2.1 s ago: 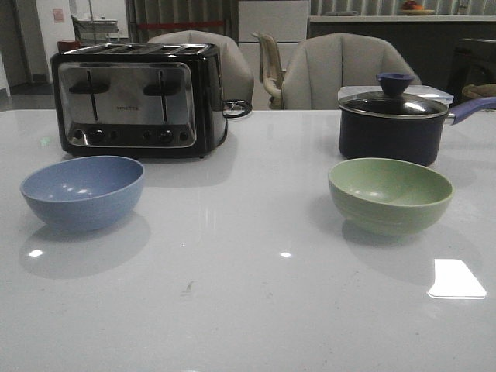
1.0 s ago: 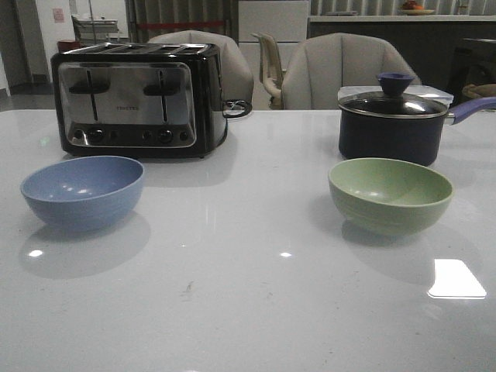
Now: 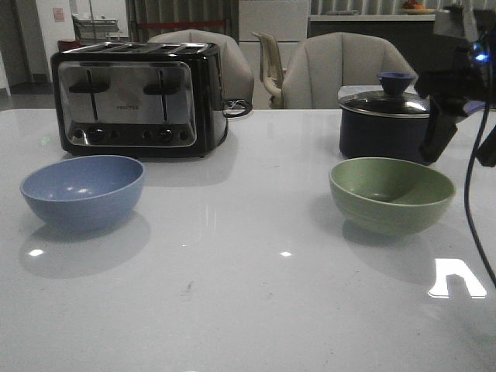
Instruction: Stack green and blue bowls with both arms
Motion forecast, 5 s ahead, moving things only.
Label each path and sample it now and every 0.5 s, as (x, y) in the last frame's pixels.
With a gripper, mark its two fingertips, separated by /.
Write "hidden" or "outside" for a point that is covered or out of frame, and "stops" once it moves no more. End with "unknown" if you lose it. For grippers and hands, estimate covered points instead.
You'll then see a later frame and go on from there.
green bowl: (391, 196) (394, 170) (339, 195) (266, 234) (251, 242) stops
blue bowl: (82, 193) (82, 193) (82, 193) (82, 193) (82, 193) (82, 193) (82, 193) (84, 192) (83, 159) (141, 151) (239, 189)
robot's left gripper: outside outside outside outside outside outside outside/(38, 169) (24, 205)/(60, 209) (32, 185)/(43, 186) (111, 74)/(122, 75) (210, 162)/(220, 165)
robot's right gripper: (435, 162)/(487, 167) (432, 200)/(447, 201) (303, 165)/(318, 164) (279, 221)/(307, 218) (488, 68)/outside outside stops

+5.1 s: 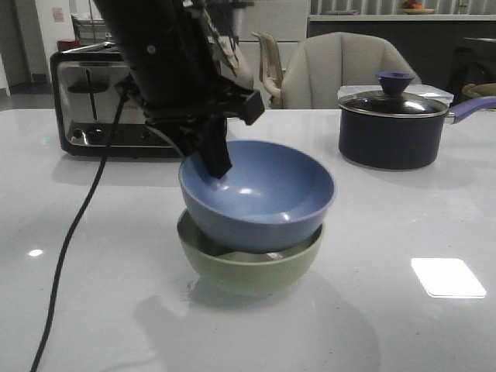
blue bowl: (257, 196) (247, 215) stops
robot's left gripper: (211, 180)/(221, 183) (186, 128)/(227, 137) outside outside outside outside outside outside outside outside outside

